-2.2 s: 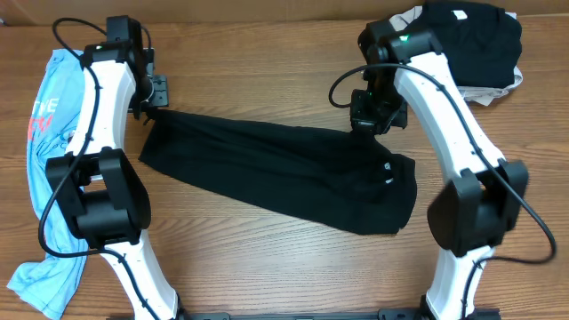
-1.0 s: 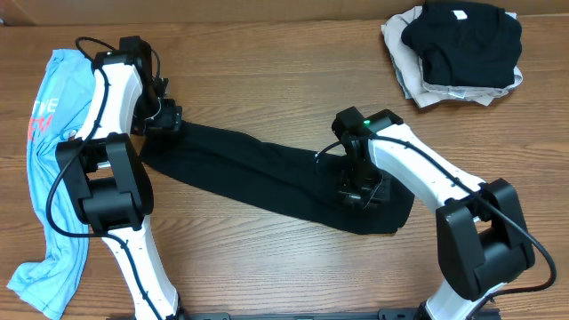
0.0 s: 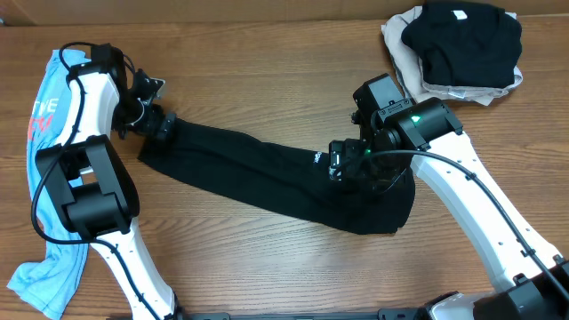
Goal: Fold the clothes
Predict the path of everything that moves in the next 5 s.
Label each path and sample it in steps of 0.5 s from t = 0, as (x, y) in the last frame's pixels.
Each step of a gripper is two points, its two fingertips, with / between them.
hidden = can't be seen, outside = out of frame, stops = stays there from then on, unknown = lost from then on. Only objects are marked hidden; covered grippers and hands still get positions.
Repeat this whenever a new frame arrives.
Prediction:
robot's left gripper: (139, 129)/(175, 135) (153, 137)/(180, 143) (159, 154)/(159, 154) (128, 133)/(128, 133) (200, 128)/(200, 128) (236, 134)/(236, 134) (247, 144)/(248, 144) (241, 139)/(277, 154) (250, 161)/(256, 163) (262, 170)/(262, 170) (277, 184)/(277, 184)
robot's right gripper: (330, 175)/(373, 177) (329, 171)/(373, 173) (331, 155)/(367, 157) (370, 144)/(403, 152) (384, 138)/(416, 147) (385, 137)/(417, 146) (385, 136)/(417, 145) (384, 137)/(417, 146) (383, 148)/(415, 157) (382, 147)/(415, 156) (379, 146)/(410, 155)

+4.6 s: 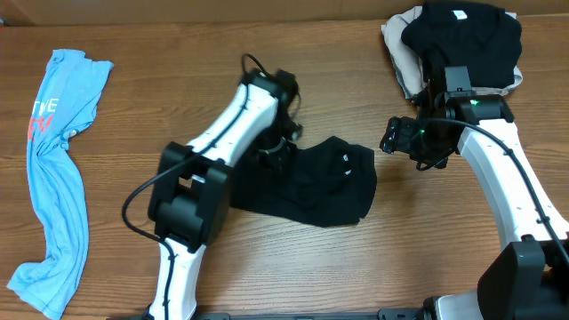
black garment: (295, 180) (296, 180) (296, 180) (295, 180) (307, 176) (368, 164) (338, 161) (333, 169) stops
robot's left gripper: (272, 174)/(272, 174) (285, 162)/(285, 162) (284, 90)/(318, 105) (264, 81)/(306, 99) (234, 73)/(279, 88) (185, 69)/(232, 76) (188, 71)/(233, 78) (183, 74)/(227, 79) (180, 72)/(224, 76) (183, 81)/(225, 85) (185, 89)/(227, 93)
robot's right gripper: (382, 147)/(415, 156) (374, 149)/(404, 159) (357, 176)/(384, 186) (356, 183)/(365, 186) (390, 175)/(390, 175) (426, 130)/(426, 130) (323, 141)/(323, 141) (272, 177)/(292, 171) (306, 146)/(333, 143) (337, 159)/(361, 159) (342, 179)/(369, 179)

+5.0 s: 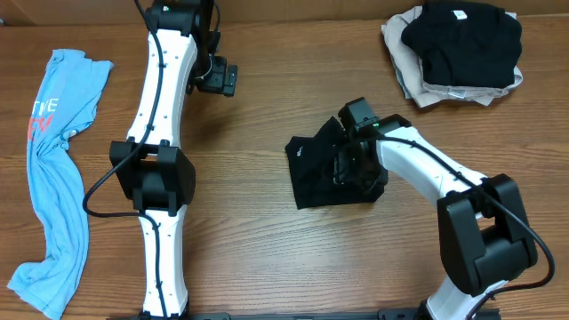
black garment: (336, 166) (354, 155) (355, 156) (355, 156) (355, 155) (356, 145) (378, 98) (452, 36) (489, 23) (455, 31) (455, 37)
robot's left gripper: (185, 89)/(227, 93) (186, 82)/(228, 86) (187, 80)/(228, 83) (187, 79)/(228, 83) (188, 84)/(229, 88) (189, 86)/(230, 89) (189, 85)/(230, 89) (190, 83)/(230, 86) (190, 80)/(231, 84) stops
robot's right gripper: (342, 179)/(369, 179) (360, 150)/(400, 153) (312, 136)/(354, 128) (306, 166)/(344, 155) (320, 166)/(343, 158) (337, 155)/(341, 155) (378, 81)/(383, 81) (472, 5)/(478, 5) (518, 0)/outside (457, 34)/(462, 33) (413, 21)/(459, 14)

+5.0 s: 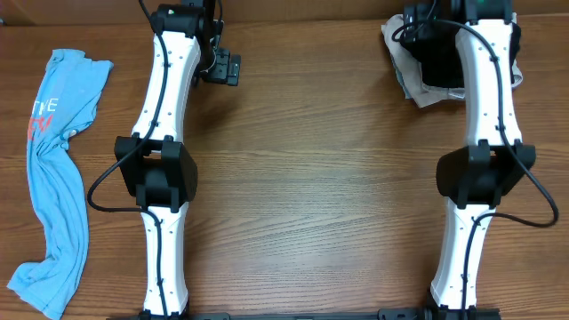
robot's right gripper: (413, 21)/(459, 14) outside (426, 39)/(464, 43) (431, 41)/(469, 48) outside outside outside (486, 10)/outside (416, 152)/(470, 140) (407, 176)/(456, 168) (409, 182)/(456, 178)

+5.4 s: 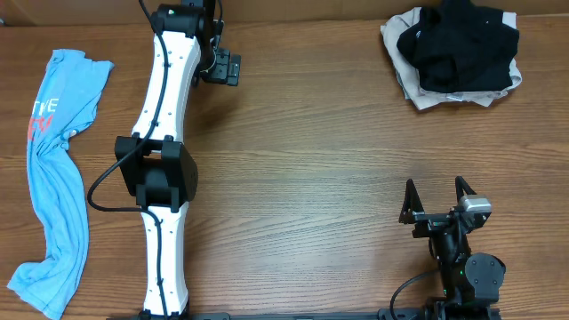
robot's left gripper: (191, 76)/(231, 79) (191, 76)/(231, 79) (182, 66)/(225, 70) outside/(190, 1) (135, 69)/(193, 71) (142, 158)/(192, 157) (137, 182)/(187, 179) (139, 189)/(187, 186) stops

